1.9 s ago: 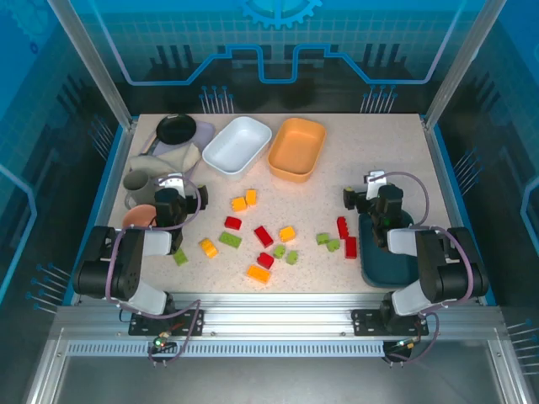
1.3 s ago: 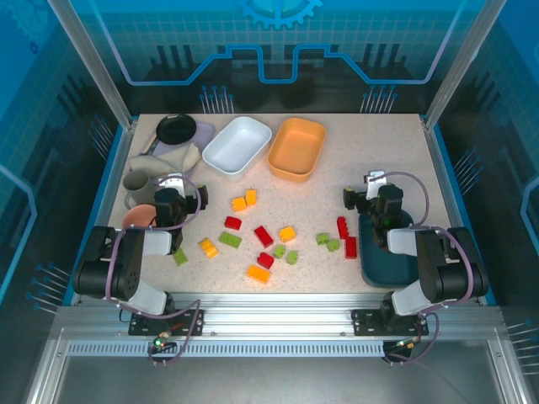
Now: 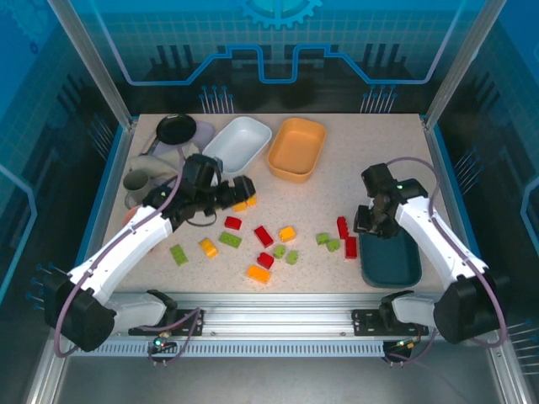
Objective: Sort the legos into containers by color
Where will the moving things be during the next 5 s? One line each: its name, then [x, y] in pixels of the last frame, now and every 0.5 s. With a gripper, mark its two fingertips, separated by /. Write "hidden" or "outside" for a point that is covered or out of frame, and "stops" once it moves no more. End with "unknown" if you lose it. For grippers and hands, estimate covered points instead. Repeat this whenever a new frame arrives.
orange container: [296, 150] [296, 150] [296, 150] [295, 149] [294, 149] [294, 150] [295, 151] [289, 165] stops
dark teal container: [389, 248] [391, 248] [387, 212] [370, 194] [354, 176] [346, 168] [342, 168] [338, 178] stops
robot's left gripper: [225, 200]/[250, 189] [225, 217]/[248, 205] [229, 200]/[249, 189] [226, 160]/[234, 154] [236, 161]/[239, 159] [243, 164]/[245, 162] [260, 162]/[262, 160] [256, 179]/[258, 177] [249, 164]/[255, 158] [239, 201]/[256, 191] [236, 223]/[254, 214]
robot's right gripper: [360, 230]/[374, 232] [359, 238]/[364, 239] [363, 200]/[363, 200] [333, 155]/[336, 156] [320, 155]/[331, 162] [309, 152]/[323, 160] [312, 161]/[321, 165] [311, 178]/[314, 179] [310, 173]/[327, 176] [337, 220]/[355, 221] [337, 230]/[351, 230]

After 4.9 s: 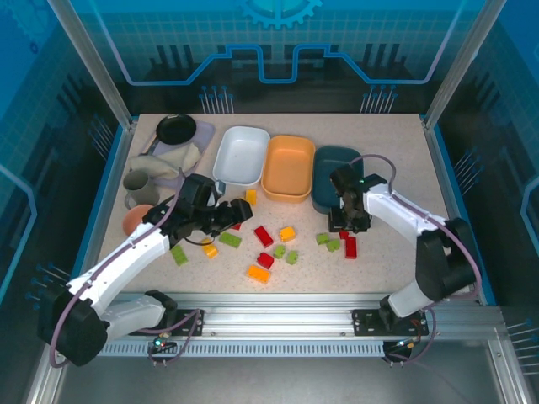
long red lego brick: [343, 227] [344, 226] [344, 219] [336, 179] [339, 181] [342, 183] [344, 183] hidden hidden [344, 183] [344, 183]
yellow lego brick: [208, 247] [208, 247] [208, 247] [208, 247] [208, 247] [208, 247] [212, 232] [221, 193] [231, 169] [238, 170] [238, 172]
robot's left gripper: [233, 224]/[251, 214] [246, 225]/[264, 217] [256, 213]/[274, 206] [272, 182]/[290, 173] [228, 209]/[248, 197] [202, 248]/[218, 235] [202, 255]/[215, 245] [204, 236]/[211, 231] [233, 165]/[240, 161] [231, 173]/[246, 164] [237, 188]/[257, 178]
robot's right gripper: [336, 229]/[352, 229] [342, 229]/[348, 228] [342, 220]/[348, 221] [336, 182]/[341, 183] [321, 173]/[338, 173] [273, 236]/[287, 225] [268, 233]/[283, 222] [268, 224]/[283, 215] [299, 204]/[316, 201] [315, 234]/[333, 229] [319, 238]/[332, 234]

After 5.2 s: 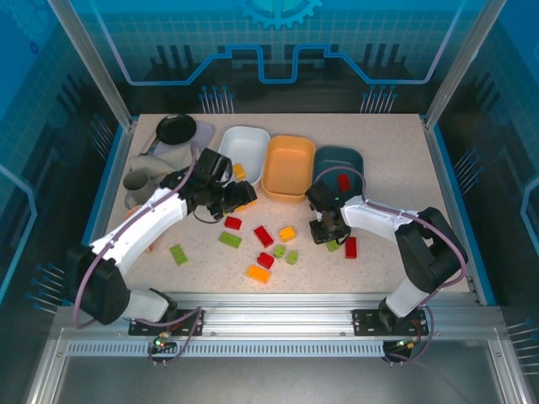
long green lego brick: [179, 255] [179, 255] [179, 255] [179, 255] [179, 255] [179, 255] [180, 253] [205, 230] [252, 181] [291, 163] [296, 170]
robot's left gripper: [233, 209]/[253, 199] [215, 224]/[233, 212] [198, 242]/[216, 229] [192, 250]/[212, 236] [170, 272]/[188, 254] [174, 264]/[187, 253] [177, 259]/[186, 253] [188, 242]/[197, 237] [244, 182]/[253, 179] [287, 167]/[296, 164] [289, 171]/[305, 164]
robot's right gripper: [320, 238]/[329, 235] [295, 193]/[303, 191] [281, 176]/[289, 175] [278, 178]/[292, 176] [258, 194]/[273, 186] [264, 214]/[277, 208] [264, 214]/[277, 208] [265, 213]/[279, 207] [302, 185]/[319, 186] [330, 192]/[348, 196] [347, 236]/[366, 243]

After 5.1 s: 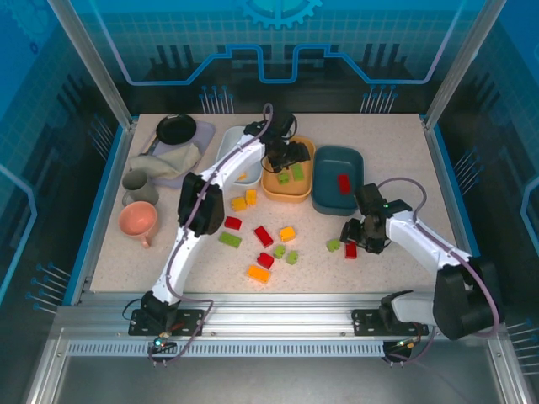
long red lego brick: [350, 247] [351, 244] [349, 226] [336, 193] hidden hidden hidden hidden hidden hidden [330, 186]
long green lego brick: [230, 240] [230, 240] [230, 240] [230, 240] [230, 240] [230, 240] [230, 240] [230, 240] [249, 215] [269, 189] [285, 169]
robot's left gripper: [288, 168]/[305, 161] [267, 181]/[285, 173] [252, 208]/[271, 196] [226, 233]/[249, 218] [213, 254]/[231, 236] [224, 248]/[237, 229] [227, 248]/[236, 235] [228, 246]/[233, 238] [256, 186]/[263, 180] [285, 164]/[293, 161] [276, 167]/[293, 159]
robot's right gripper: [347, 240]/[365, 247] [345, 245]/[358, 250] [345, 214]/[354, 216] [329, 184]/[336, 186] [326, 176]/[340, 180] [294, 210]/[309, 205] [294, 215]/[309, 211] [295, 215]/[309, 210] [311, 177]/[326, 180] [312, 161]/[324, 169] [318, 164]/[331, 171]

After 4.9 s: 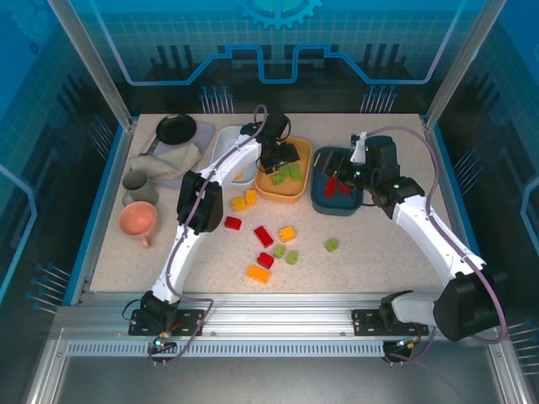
yellow lego brick: [238, 204] [238, 204] [238, 204] [238, 204] [238, 202] [237, 173] [242, 163] [245, 161] stops
robot's left gripper: [277, 169]/[293, 162] [238, 193]/[262, 185] [230, 206]/[254, 202] [227, 207]/[246, 204] [230, 207]/[241, 205] [229, 170]/[241, 167] [235, 162]/[248, 158] [223, 163]/[244, 153] [199, 222]/[220, 205] [199, 239]/[217, 221] [234, 219]/[255, 206]
robot's right gripper: [317, 161]/[330, 169] [305, 197]/[321, 196] [290, 218]/[306, 214] [292, 216]/[308, 212] [292, 217]/[309, 213] [293, 196]/[311, 194] [296, 181]/[315, 181] [284, 222]/[302, 214] [256, 236]/[271, 226] [262, 238]/[269, 233] [309, 178]/[317, 178]

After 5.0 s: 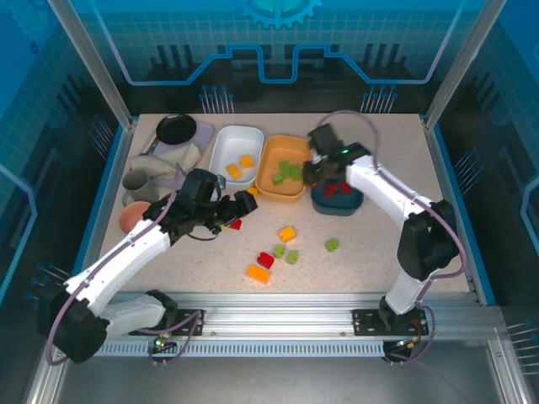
yellow lego brick: [252, 194] hidden [252, 194] hidden hidden hidden hidden hidden [232, 156] hidden [232, 156]
robot's left gripper: [234, 220]/[255, 207] [245, 206]/[266, 195] [231, 210]/[250, 206] [235, 207]/[255, 207] [241, 201]/[256, 202] [244, 197]/[253, 198] [232, 191]/[241, 190] [221, 153]/[229, 150] [225, 161]/[240, 155] [220, 161]/[241, 150] [228, 233]/[251, 225]
robot's right gripper: [307, 180]/[315, 179] [323, 164]/[330, 167] [321, 162]/[335, 167] [311, 196]/[326, 199] [317, 206]/[332, 208] [315, 206]/[330, 209] [308, 204]/[323, 205] [285, 188]/[299, 187] [290, 203]/[307, 199] [291, 238]/[306, 227] [330, 234]/[350, 237]

